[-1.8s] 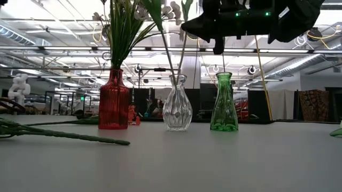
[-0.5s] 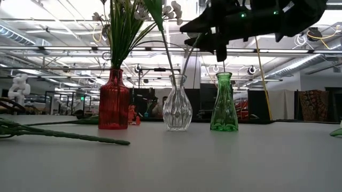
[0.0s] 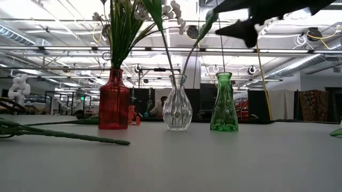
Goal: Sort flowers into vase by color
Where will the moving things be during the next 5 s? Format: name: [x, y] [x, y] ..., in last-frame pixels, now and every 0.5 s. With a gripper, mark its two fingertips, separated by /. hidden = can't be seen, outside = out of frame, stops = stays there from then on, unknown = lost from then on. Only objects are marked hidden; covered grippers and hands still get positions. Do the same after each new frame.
long-stemmed tulip with green leaf: [337, 131] [337, 131] [337, 131] hidden hidden [313, 10] [320, 5] [322, 4] [322, 4] hidden hidden
robot's right gripper: [212, 13]/[214, 33] [269, 3]/[262, 31] outside/[339, 74] outside outside outside outside/[341, 22] [339, 22]/[338, 23] stops

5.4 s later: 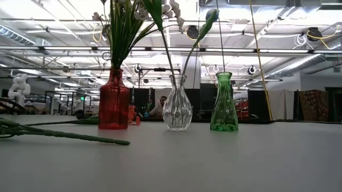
long-stemmed tulip with green leaf: hidden hidden hidden hidden hidden hidden [170, 12] [178, 24] [190, 32] [190, 40] [186, 48]
robot's left gripper: outside outside outside outside outside outside outside [22, 1]/outside outside outside outside
robot's right gripper: outside outside outside outside outside outside outside outside outside outside [187, 19]/[188, 21]

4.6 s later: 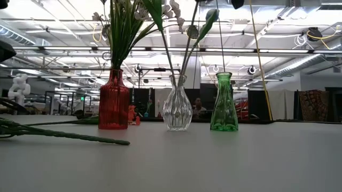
long-stemmed tulip with green leaf: [189, 42] [185, 50] stops
red flower bunch: [45, 132] [45, 132] [48, 130] [48, 130] [47, 130] [48, 118] [63, 56] [72, 16] [73, 10] [68, 9] hidden
robot's left gripper: outside outside outside outside [18, 112]/outside outside outside [24, 30]/[21, 28] [16, 20]/[11, 17] [36, 25]/[24, 17] outside
robot's right gripper: outside [187, 18]/[188, 21] outside outside outside outside outside outside outside/[110, 20] [96, 17]/[97, 18] outside

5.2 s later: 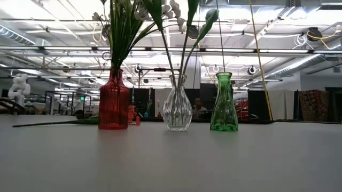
red flower bunch: hidden hidden hidden hidden hidden hidden hidden hidden [282, 14] [236, 22] [229, 32]
robot's right gripper: outside outside outside outside outside outside outside outside outside [237, 2]/[237, 2] [227, 22]/[227, 22]

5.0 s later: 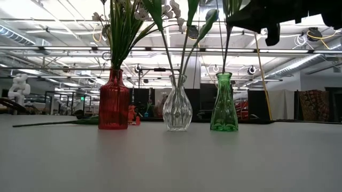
red flower bunch: [229, 32] [227, 39] [229, 46] [234, 53] stops
red flower bunch: [90, 119] [90, 119] [90, 119] [90, 119] [90, 119] [90, 119] [86, 119] [82, 119] [80, 107] [86, 51] hidden
robot's left gripper: outside [53, 7]/outside [58, 53]/[59, 55] [54, 79]/[58, 87] [65, 74]/[70, 82] [70, 91]/[75, 100] [78, 111]/[81, 119] [71, 121]/[73, 127] [49, 114]/[49, 114] [61, 57]/[61, 57] outside
robot's right gripper: [227, 22]/[227, 22] [223, 35]/[224, 35] [221, 38]/[226, 45] [241, 22]/[245, 38] outside/[255, 13] outside outside outside outside outside outside

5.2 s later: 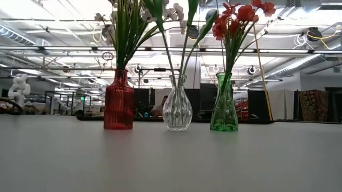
red flower bunch: hidden hidden hidden hidden hidden [228, 19] [222, 30] [221, 36] [222, 44] [223, 46] [224, 49]
robot's right gripper: outside outside outside outside outside outside outside [217, 1]/[217, 1] [214, 15]/[216, 17] outside/[233, 8] outside/[252, 12]

